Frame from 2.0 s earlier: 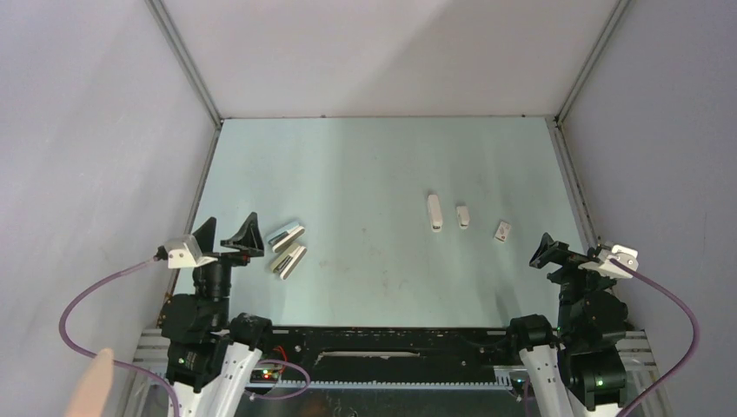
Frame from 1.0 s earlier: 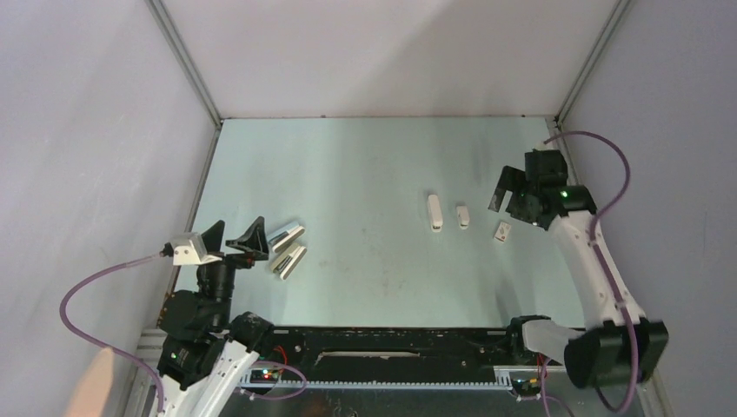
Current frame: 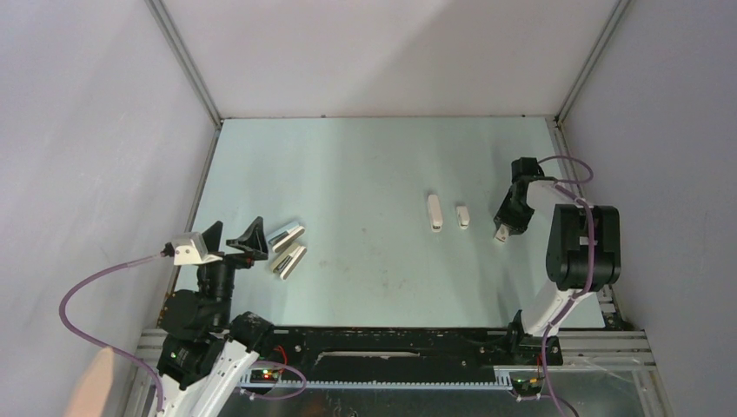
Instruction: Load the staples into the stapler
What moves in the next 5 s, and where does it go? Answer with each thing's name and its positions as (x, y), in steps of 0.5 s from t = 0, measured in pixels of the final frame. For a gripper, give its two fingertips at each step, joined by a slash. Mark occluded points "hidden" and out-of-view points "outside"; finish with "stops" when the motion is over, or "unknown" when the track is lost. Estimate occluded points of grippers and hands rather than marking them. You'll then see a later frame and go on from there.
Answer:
small staple box: (502, 233) (470, 252) (407, 269) (397, 275) (400, 268) (401, 266) (401, 266) (401, 266) (403, 264) (404, 264) hidden
robot's left gripper: (222, 220)/(259, 216) (225, 219)/(262, 217) (243, 214)/(280, 216) (260, 223)/(295, 227) (292, 220)/(323, 228) (342, 234)/(369, 250) (372, 244)/(389, 270) (387, 249)/(397, 272) (395, 251)/(402, 267) (398, 251)/(405, 270) (403, 255)/(407, 265)
robot's right gripper: (499, 228)/(509, 233) (469, 247)/(478, 248) (396, 267)/(402, 261) (386, 278)/(396, 262) (406, 269)/(420, 254) (424, 254)/(446, 252) (426, 258)/(442, 265) (421, 256)/(436, 264) (415, 256)/(423, 263) (411, 254)/(415, 259) (408, 252)/(412, 257)

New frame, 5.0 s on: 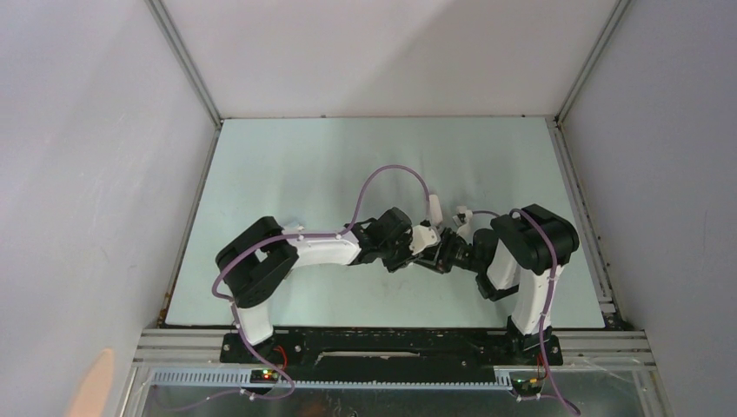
robot's left gripper: (403, 255)/(407, 265) (404, 256)/(407, 266) (401, 252)/(408, 271) (386, 249)/(394, 271) (381, 256)/(388, 276) (384, 259)/(389, 272) stops

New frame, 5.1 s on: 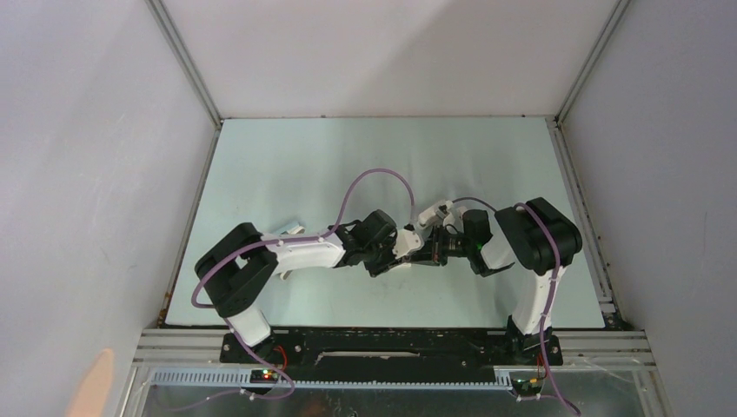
beige stapler: (288, 260) (288, 260) (288, 260) (288, 260) (288, 260) (288, 260) (288, 260) hidden (309, 249) (309, 248) (313, 241)
robot's left gripper: (382, 257)/(387, 269) (384, 257)/(388, 269) (386, 260)/(388, 268) (386, 260)/(389, 267) (377, 236)/(390, 255) (315, 217)/(349, 219) (268, 278)/(294, 256) (292, 271)/(315, 252) (312, 243)/(337, 233) (299, 250)/(315, 243) (302, 247)/(321, 239)
robot's right gripper: (406, 258)/(406, 258) (407, 258)/(407, 258) (411, 257)/(411, 257) (424, 257)/(425, 257) (428, 242)/(446, 247) (423, 245)/(451, 241) (411, 256)/(439, 245) (408, 253)/(436, 240) (408, 252)/(436, 240) (405, 256)/(431, 243) (392, 267)/(415, 250)

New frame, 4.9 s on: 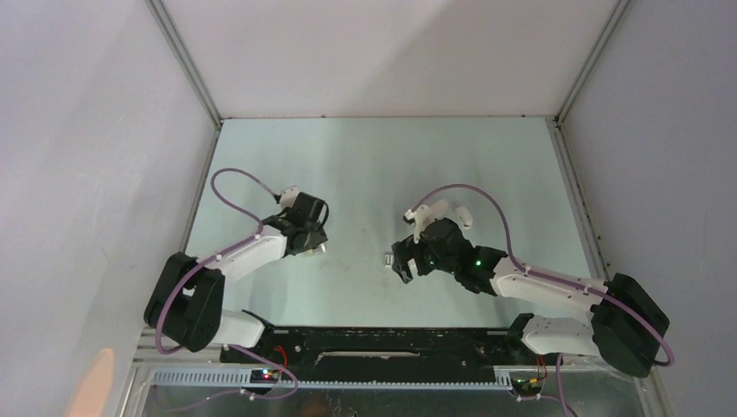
beige stapler: (312, 242) (315, 240) (317, 239) (327, 241) (336, 244) (341, 246) (357, 227) (379, 232) (393, 240) stops
robot's left gripper: (304, 244)/(319, 237) (295, 245)/(310, 236) (308, 246)/(319, 241) (321, 251)/(329, 248) (333, 255)/(341, 251) (331, 254)/(343, 249) (316, 225)/(347, 225) (353, 217)/(373, 250) (380, 226)/(383, 253) (388, 238)/(388, 254) (381, 233)/(383, 244)
robot's right gripper: (394, 266)/(418, 249) (386, 262)/(410, 245) (374, 263)/(397, 246) (350, 264)/(370, 246) (343, 263)/(358, 249) (351, 254)/(352, 254) (369, 237)/(369, 237) (392, 239)/(393, 239) (393, 250)/(393, 250) (391, 252)/(391, 251) (407, 241)/(407, 241)

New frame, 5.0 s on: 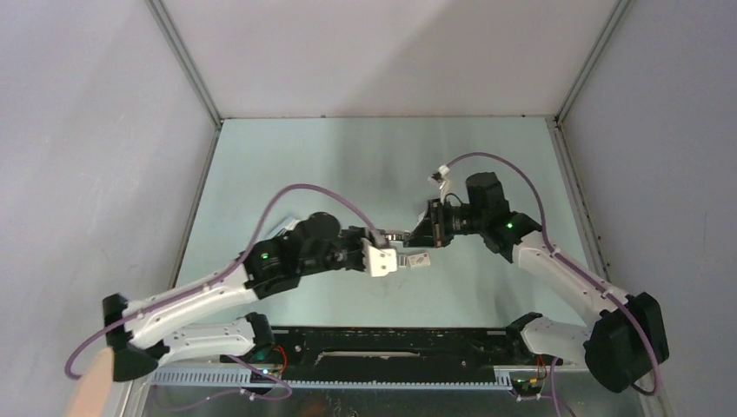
beige stapler: (396, 236) (386, 236) (381, 231) (377, 235) (373, 246) (370, 252) (370, 238) (383, 217) stops
robot's left gripper: (384, 234)/(385, 245) (355, 234)/(360, 245) (352, 235)/(357, 245) (346, 209)/(353, 218) (356, 233)/(358, 244) (358, 243)/(359, 254) (338, 215)/(352, 247) (272, 176)/(309, 187) (259, 178)/(296, 179) (253, 186)/(289, 180) (264, 230)/(291, 217)
robot's right gripper: (405, 243)/(405, 242) (421, 233)/(421, 233) (420, 233)/(420, 233) (412, 235)/(420, 227) (389, 265)/(395, 233) (371, 262)/(373, 244) (375, 244)/(376, 238) (381, 222)/(384, 217) (377, 222)/(386, 214) (388, 217)/(407, 205) (424, 213)/(448, 203)

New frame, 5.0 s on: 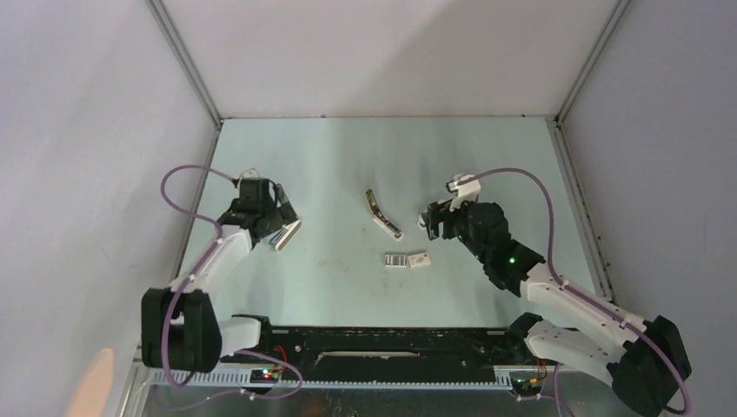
light blue stapler: (283, 234) (290, 232) (297, 230) (301, 228) (311, 232) (336, 244) (352, 253) stops
robot's left gripper: (264, 230)/(291, 216) (291, 238)/(309, 226) (292, 227)/(308, 219) (291, 236)/(304, 230) (301, 235)/(309, 232) (333, 256)/(340, 253) (344, 266)/(357, 262) (328, 256)/(347, 249) (319, 260)/(337, 251) (328, 263)/(344, 253) (337, 265)/(350, 254)
robot's right gripper: (423, 214)/(448, 203) (430, 214)/(455, 206) (429, 216)/(453, 207) (426, 218)/(449, 210) (404, 229)/(424, 216) (358, 272)/(374, 253) (355, 277)/(369, 261) (358, 274)/(370, 262) (363, 265)/(367, 262) (363, 260)/(365, 259) (363, 258)/(364, 257)

